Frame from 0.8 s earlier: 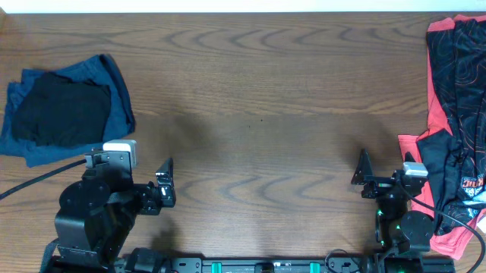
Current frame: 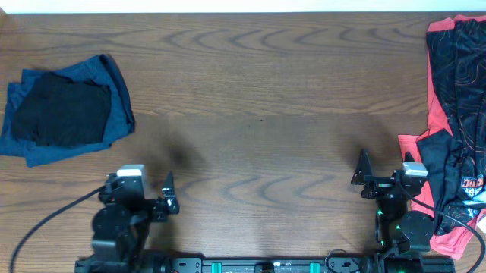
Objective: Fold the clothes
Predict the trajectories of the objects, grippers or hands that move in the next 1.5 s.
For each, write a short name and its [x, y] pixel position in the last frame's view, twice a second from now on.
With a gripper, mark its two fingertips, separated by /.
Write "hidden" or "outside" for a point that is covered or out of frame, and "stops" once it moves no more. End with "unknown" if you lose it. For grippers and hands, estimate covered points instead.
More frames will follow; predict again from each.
robot's left gripper: [127, 174]/[170, 173] [135, 153]/[175, 152] stops

